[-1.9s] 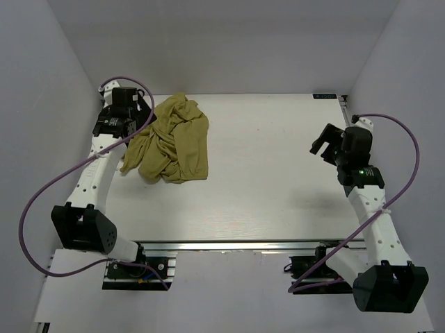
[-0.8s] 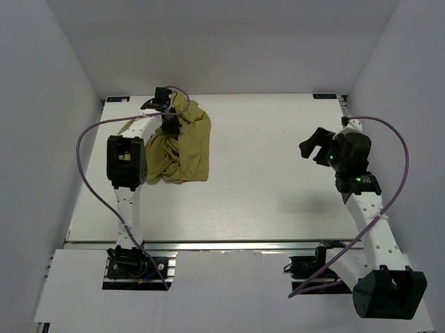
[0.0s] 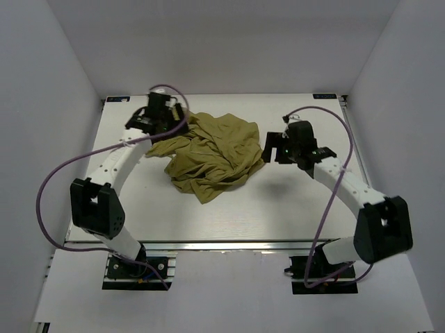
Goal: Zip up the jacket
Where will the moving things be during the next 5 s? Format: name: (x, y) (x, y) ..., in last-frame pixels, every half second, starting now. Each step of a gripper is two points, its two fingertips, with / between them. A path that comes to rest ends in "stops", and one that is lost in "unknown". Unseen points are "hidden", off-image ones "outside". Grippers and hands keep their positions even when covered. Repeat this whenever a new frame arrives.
olive green jacket: (211, 152) (211, 152) (211, 148) (207, 127) (184, 133) (126, 197) (149, 189) (159, 179) (164, 177) (180, 175) (190, 174)
robot's left gripper: (164, 137)/(185, 130) (153, 135)/(171, 127) (173, 126)/(173, 126) (121, 76)/(121, 76) (47, 54)/(47, 54) outside (182, 62)/(182, 62) (175, 54)/(175, 54) (171, 59)/(171, 59) (175, 64)/(175, 64) (185, 89)/(199, 79)
robot's right gripper: (263, 156)/(282, 156) (251, 136)/(270, 138) (251, 134)/(251, 134) (281, 88)/(281, 88) (355, 47)/(355, 47) (402, 55)/(402, 55) (258, 158)/(275, 151) (229, 197)/(241, 182) (237, 191)/(237, 191) (315, 157)/(315, 157) (309, 149)/(328, 155)

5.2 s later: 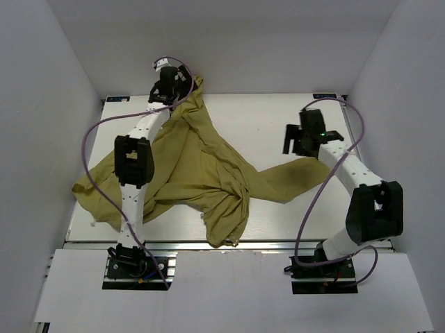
olive green jacket: (191, 173) (191, 173) (198, 168) (213, 155) (216, 153) (216, 153) (218, 154) (219, 157) (217, 166) (215, 171) (215, 171)
robot's left gripper: (177, 93)/(193, 83) (175, 150)/(194, 143) (207, 127)/(223, 121) (225, 109)/(237, 100) (186, 117)/(205, 107) (150, 198)/(168, 183) (154, 209)/(168, 197) (160, 191)/(160, 191) (161, 195)/(163, 195) (159, 180)/(182, 172) (200, 132)/(217, 127)
robot's right gripper: (287, 151)/(307, 154) (262, 182)/(275, 182) (291, 166)/(291, 166) (308, 135)/(313, 137) (249, 178)/(263, 177) (240, 213)/(250, 212) (245, 218)/(245, 218) (284, 191)/(284, 191) (254, 191)/(254, 191) (221, 205)/(236, 200) (265, 167)/(281, 170)

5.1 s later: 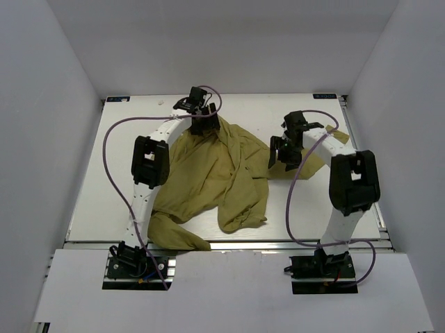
olive green jacket: (215, 171) (218, 168) (222, 161) (223, 160) (223, 160) (223, 160) (223, 160) (223, 160) (221, 159) stops
robot's left gripper: (202, 133)/(217, 128) (215, 112)/(215, 112) (210, 97)/(223, 89) (178, 97)/(199, 91) (171, 138)/(191, 138) (170, 133)/(188, 132) (172, 128)/(185, 126) (180, 127)/(180, 127) (172, 120)/(172, 120) (169, 112)/(169, 112) (155, 104)/(155, 104)
robot's right gripper: (269, 167)/(284, 170) (287, 165)/(287, 165) (309, 149)/(312, 151) (265, 151)/(278, 152) (216, 225)/(225, 215) (206, 231)/(213, 219) (199, 236)/(206, 223) (196, 244)/(200, 233) (197, 235)/(204, 216) (191, 241)/(192, 235) (230, 227)/(230, 227)

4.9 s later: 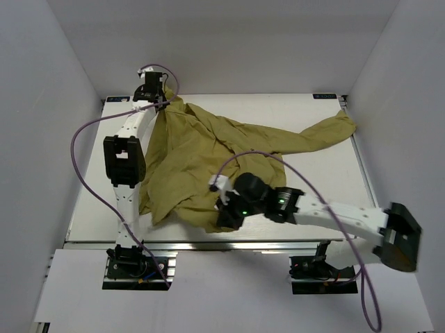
olive green jacket: (219, 158) (227, 152) (227, 154) (226, 153) (226, 153) (227, 153) (218, 153) (216, 154) (222, 154) (220, 158) (220, 158)
robot's left gripper: (159, 106)/(159, 106) (154, 107)/(164, 102) (151, 117)/(168, 108) (157, 182)/(177, 170) (166, 205)/(177, 200) (167, 187)/(167, 187) (168, 120)/(168, 120) (188, 120)/(188, 120) (244, 203)/(250, 206) (195, 164)/(217, 161) (193, 141)/(210, 137)
robot's right gripper: (216, 225)/(216, 225) (264, 212)/(267, 211) (256, 220)/(258, 219) (244, 226)/(245, 225) (239, 223)/(241, 222) (237, 224)/(239, 223) (155, 234)/(157, 226) (214, 204)/(224, 190) (272, 169)/(292, 174) (254, 156)/(272, 157) (249, 165)/(266, 166)

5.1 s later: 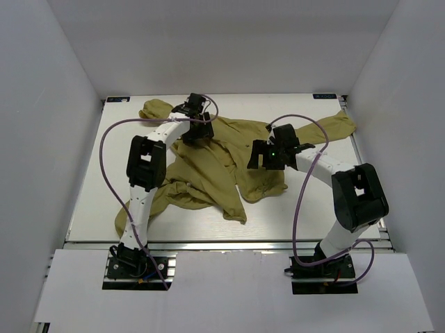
olive green jacket: (220, 158) (222, 153) (229, 146) stops
robot's left gripper: (192, 142)/(208, 138) (207, 117)/(223, 113) (216, 110)/(230, 107) (181, 114)/(200, 107) (170, 184)/(189, 175) (166, 183)/(186, 174) (164, 183)/(184, 174) (163, 185)/(183, 176) (162, 183)/(182, 174) (160, 186)/(181, 177) (169, 182)/(189, 175)
robot's right gripper: (249, 167)/(266, 168) (249, 185)/(266, 185) (246, 186)/(262, 185) (244, 189)/(260, 184) (237, 208)/(250, 201) (242, 202)/(242, 202) (232, 206)/(238, 199) (236, 205)/(237, 204) (241, 191)/(241, 191) (211, 226)/(227, 220) (230, 210)/(248, 205)

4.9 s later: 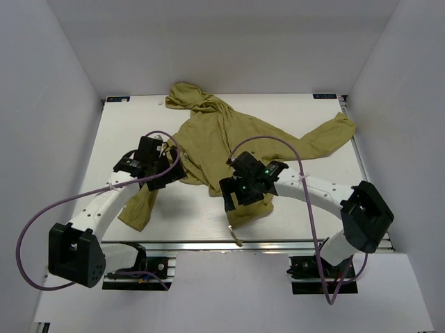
robot's left gripper: (166, 185)/(186, 177) (183, 168)/(202, 161) (195, 163)/(213, 157) (209, 175)/(230, 177) (218, 187)/(232, 191) (224, 180)/(224, 180) (215, 150)/(233, 152) (201, 188)/(220, 186) (210, 190)/(211, 189) (221, 137)/(221, 137) (184, 206)/(184, 206)
robot's right gripper: (226, 210)/(245, 204) (245, 193)/(264, 194) (267, 181)/(285, 187) (267, 170)/(285, 173) (269, 181)/(287, 184) (270, 182)/(288, 185) (268, 183)/(285, 186) (268, 185)/(285, 188) (269, 185)/(287, 188) (270, 184)/(287, 187) (264, 191)/(281, 192)

